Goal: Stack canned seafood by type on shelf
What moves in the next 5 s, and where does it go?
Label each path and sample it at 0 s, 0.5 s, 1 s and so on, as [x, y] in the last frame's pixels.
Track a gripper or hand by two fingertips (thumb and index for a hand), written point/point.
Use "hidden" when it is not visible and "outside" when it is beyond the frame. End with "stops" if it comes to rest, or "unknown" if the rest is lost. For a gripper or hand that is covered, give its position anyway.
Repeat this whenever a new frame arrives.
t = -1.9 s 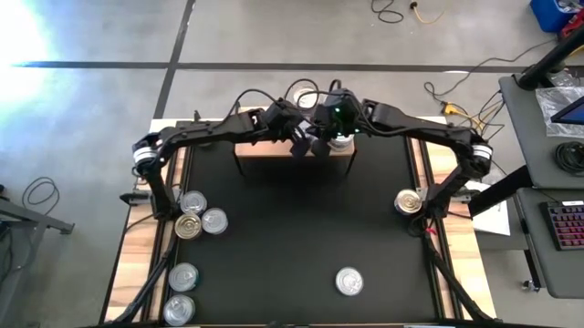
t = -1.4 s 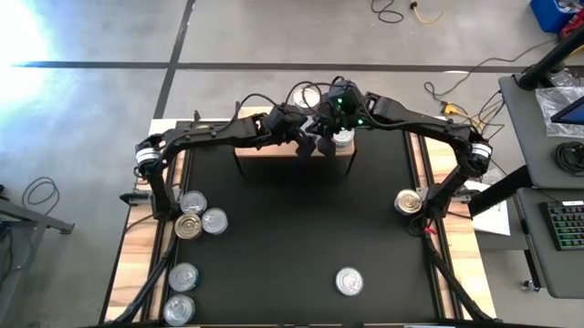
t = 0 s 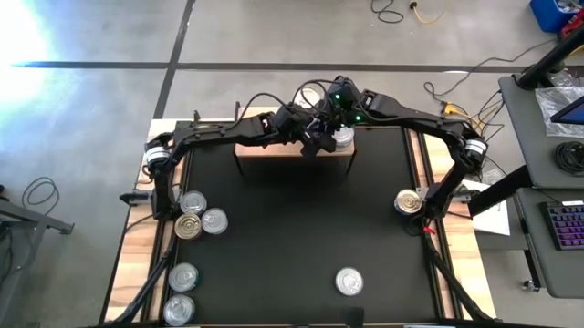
left gripper: [317, 144]/[318, 125] [316, 143]/[317, 124] [312, 143]/[315, 124] [309, 144]/[313, 124] [308, 144]/[312, 124] [308, 143]/[311, 123] [303, 145]/[309, 125] [294, 161]/[297, 141] [258, 194]/[260, 174] [230, 223]/[232, 201] [218, 233]/[218, 209]
right gripper: [315, 144]/[310, 123] [316, 145]/[311, 124] [316, 145]/[311, 124] [316, 145]/[311, 124] [317, 144]/[313, 123] [320, 142]/[316, 122] [321, 141]/[317, 121] [317, 136]/[313, 117] [312, 146]/[333, 125] [314, 167]/[352, 144] [319, 170]/[366, 147]

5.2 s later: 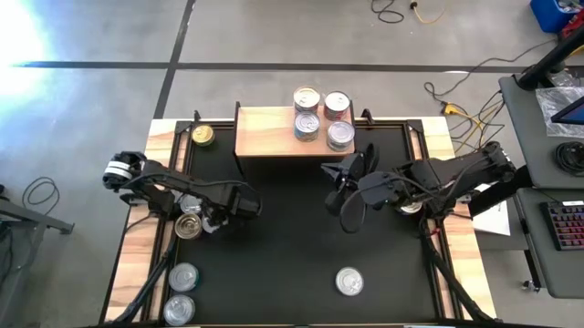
purple-label can: [214, 221] [214, 221] [290, 197] [305, 192] [305, 192] hidden [313, 213] [322, 220] [328, 224] hidden [317, 217]
left gripper: [214, 233]/[214, 210] [222, 232]/[223, 209] [258, 215]/[261, 192] [243, 213]/[246, 192] [228, 231]/[235, 209] [228, 241]/[237, 220] [245, 251]/[252, 227] [272, 257]/[276, 231] [282, 258]/[286, 231] [276, 253]/[281, 227] [258, 252]/[264, 228]
right gripper: [320, 165]/[371, 143] [323, 145]/[367, 117] [326, 138]/[354, 120] [318, 166]/[338, 142] [306, 193]/[317, 163] [299, 203]/[306, 173] [307, 217]/[313, 197] [323, 229]/[322, 209] [327, 235]/[324, 213] [326, 236]/[321, 215] [317, 230]/[314, 208]

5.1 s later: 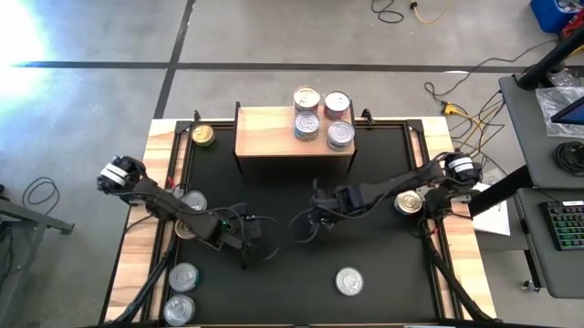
purple-label can: [317, 217] [316, 219] [311, 230] [307, 231] [304, 232] [303, 230] [300, 228] [298, 228] [300, 232] [303, 239] [307, 247]
left gripper: [254, 252]/[260, 228] [246, 256]/[255, 232] [252, 260]/[260, 236] [252, 259]/[260, 234] [256, 256]/[264, 231] [276, 246]/[281, 221] [289, 238]/[293, 215] [292, 236]/[296, 215] [296, 237]/[303, 219] [301, 241]/[311, 224] [298, 252]/[309, 234]
right gripper: [315, 229]/[312, 207] [315, 231]/[312, 209] [317, 241]/[307, 219] [314, 243]/[304, 219] [312, 244]/[303, 219] [315, 242]/[307, 218] [322, 240]/[317, 215] [337, 238]/[332, 211] [350, 238]/[346, 209] [361, 238]/[358, 209] [349, 245]/[352, 216]

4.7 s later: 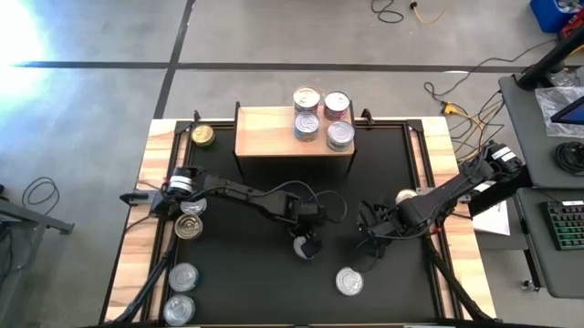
left gripper: [305, 245]/[317, 230] [294, 256]/[304, 237] [284, 256]/[292, 233] [286, 260]/[293, 236] [276, 265]/[285, 241] [283, 259]/[290, 233] [287, 254]/[295, 230] [297, 254]/[306, 229] [302, 255]/[309, 229] [306, 258]/[314, 232] [308, 256]/[316, 232]
right gripper: [362, 240]/[360, 211] [339, 248]/[347, 220] [313, 261]/[315, 233] [308, 257]/[311, 230] [319, 260]/[323, 233] [322, 263]/[326, 238] [321, 261]/[325, 237] [316, 256]/[318, 231] stops

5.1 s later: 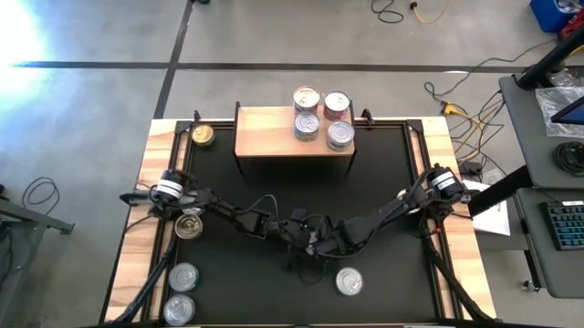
purple-label can: [316, 243] [317, 242] [318, 240] [318, 239] [297, 197] [276, 156] [265, 141] stops
left gripper: [308, 256]/[316, 231] [309, 255]/[317, 230] [310, 253]/[318, 228] [311, 251]/[318, 227] [292, 210]/[295, 186] [273, 169]/[272, 145] [264, 154]/[261, 129] stops
right gripper: [314, 256]/[316, 231] [315, 255]/[317, 230] [317, 253]/[319, 228] [318, 251]/[320, 227] [301, 210]/[301, 186] [283, 169]/[281, 145] [271, 153]/[268, 129] stops

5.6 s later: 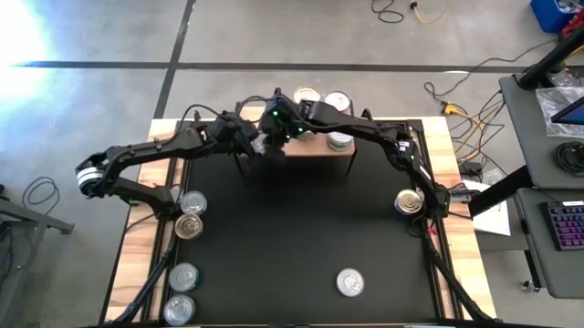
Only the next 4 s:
purple-label can: [260, 143] [260, 143] [266, 140] [268, 136] [272, 124] [275, 115] stops
left gripper: [259, 155]/[256, 130] [259, 155]/[257, 130] [260, 154]/[257, 130] [257, 143]/[245, 122] [252, 132]/[236, 113] [250, 127]/[233, 108] stops
right gripper: [266, 155]/[263, 130] [265, 154]/[262, 131] [269, 152]/[266, 128] [271, 148]/[266, 125] [274, 137]/[270, 114] [276, 126]/[273, 104] [288, 115]/[289, 97] [305, 109]/[309, 92] [305, 116]/[309, 98]
human hand: outside outside outside outside outside [308, 323]/[306, 310] [328, 319]/[329, 303] [354, 315]/[357, 296] outside

